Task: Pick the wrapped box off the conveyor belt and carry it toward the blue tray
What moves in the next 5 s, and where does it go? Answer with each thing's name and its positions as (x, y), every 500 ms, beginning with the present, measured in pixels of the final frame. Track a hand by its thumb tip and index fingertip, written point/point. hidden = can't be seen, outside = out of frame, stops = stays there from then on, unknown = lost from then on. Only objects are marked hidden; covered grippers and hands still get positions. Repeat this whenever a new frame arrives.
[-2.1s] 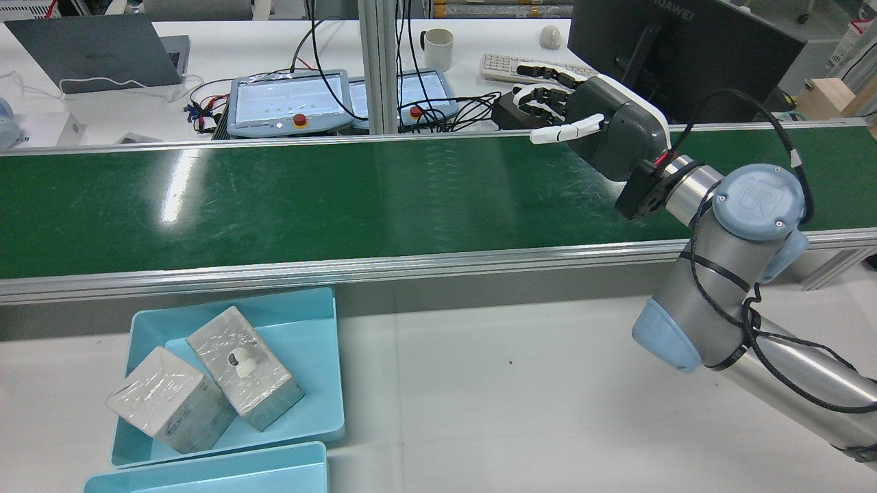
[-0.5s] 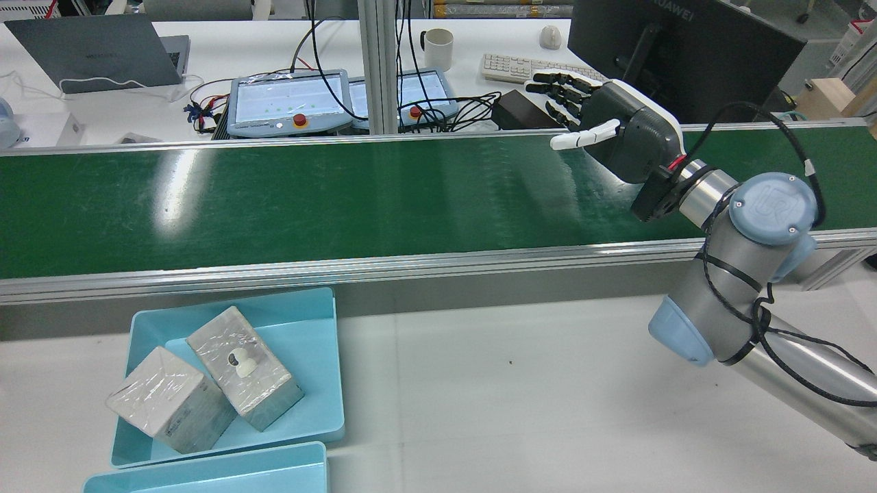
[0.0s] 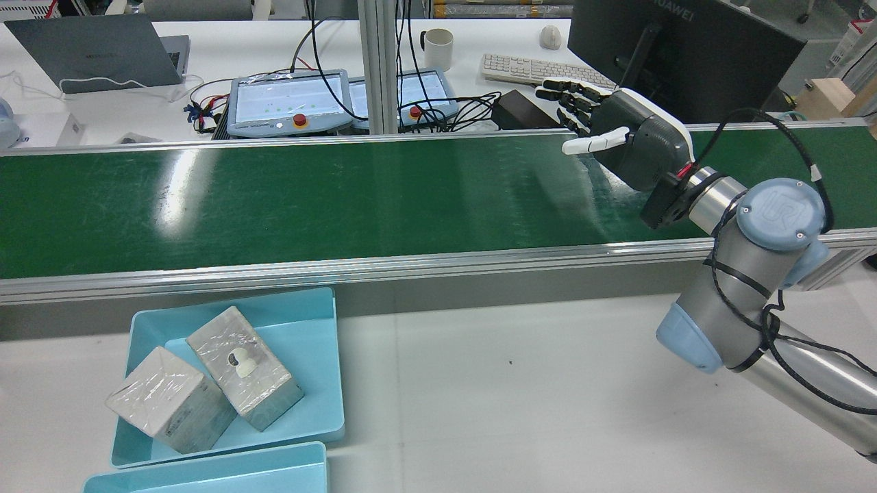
plastic-wrapped white box: hidden hidden hidden hidden (4, 196) (11, 193) (18, 187) (27, 180) (36, 173) (52, 170) (71, 169)
five-fingered robot hand: (563, 148)/(536, 93) (559, 148)/(532, 94) (558, 148)/(531, 96) (560, 150)/(532, 97) (561, 150)/(533, 97) (562, 149)/(533, 97) (561, 150)/(532, 97) (557, 147)/(531, 95) (553, 143)/(530, 94) (553, 142)/(532, 94) (567, 134)/(556, 105)

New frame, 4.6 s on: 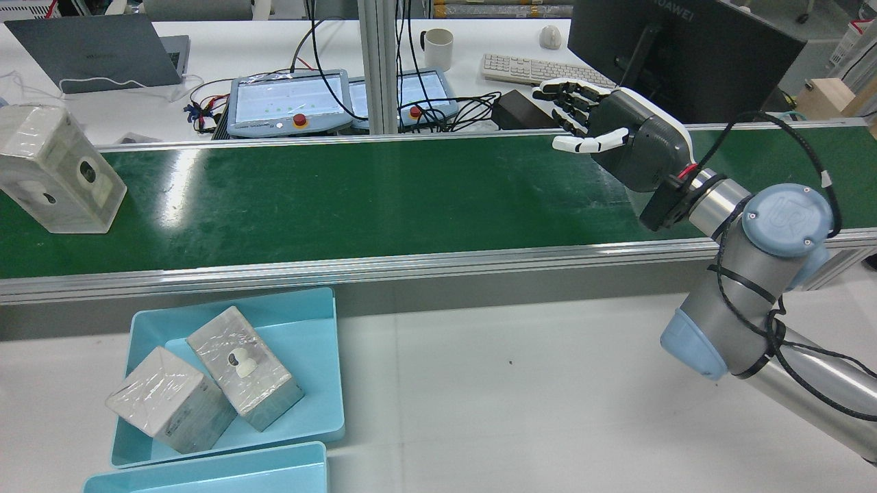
plastic-wrapped white box: (58, 170) (77, 168) (98, 167) (120, 166) (142, 166) (165, 166) (186, 164) (209, 163) (231, 162) (253, 162) (274, 160)
five-fingered robot hand: (554, 142)/(533, 95) (573, 130)/(566, 109) (565, 136)/(549, 102) (557, 141)/(532, 95) (552, 145)/(521, 90) (551, 146)/(519, 92) (547, 150)/(516, 96) (548, 152)/(518, 97) (549, 153)/(521, 99) (549, 154)/(523, 101) (536, 142)/(511, 88)

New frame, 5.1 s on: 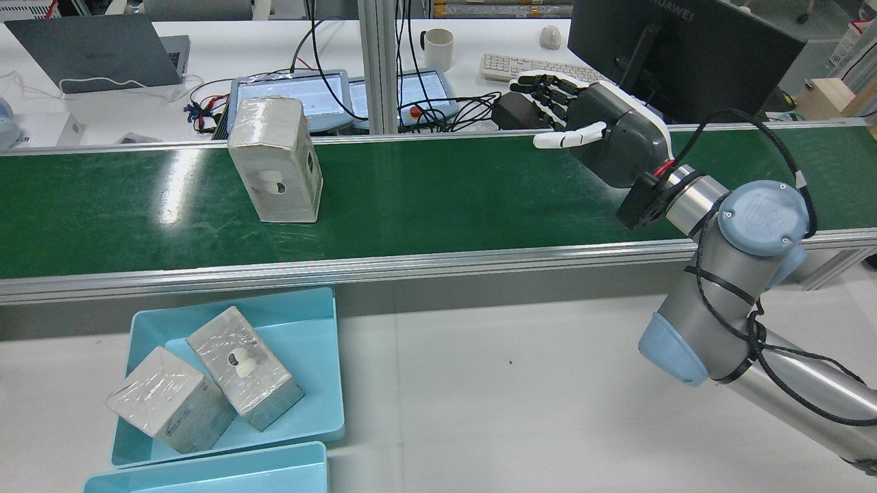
plastic-wrapped white box: (277, 160) (298, 159) (319, 158) (341, 157) (363, 156) (384, 156) (408, 155) (430, 153) (449, 153) (468, 152) (456, 161)
five-fingered robot hand: (534, 141)/(510, 86) (526, 144)/(500, 89) (519, 148)/(493, 93) (514, 153)/(489, 100) (513, 155)/(487, 101) (502, 164)/(479, 112) (482, 167)/(462, 114) (475, 171)/(454, 117) (484, 168)/(464, 113) (495, 165)/(475, 108) (472, 169)/(458, 108)

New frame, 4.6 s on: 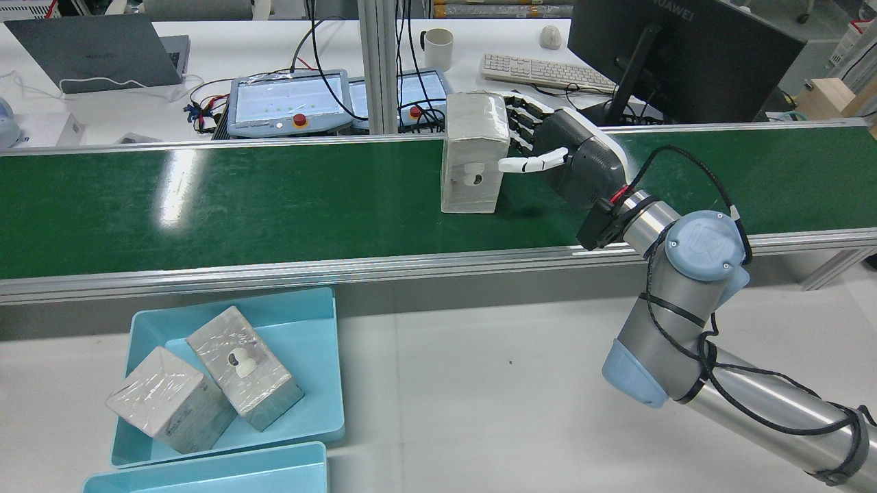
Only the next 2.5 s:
plastic-wrapped white box: (474, 152) (448, 164) (422, 176) (395, 189) (332, 272) (283, 305)
five-fingered robot hand: (499, 164)/(478, 107) (461, 171)/(449, 108) (424, 178)/(419, 110) (386, 185)/(390, 111) (311, 277)/(319, 202) (258, 336)/(267, 218)

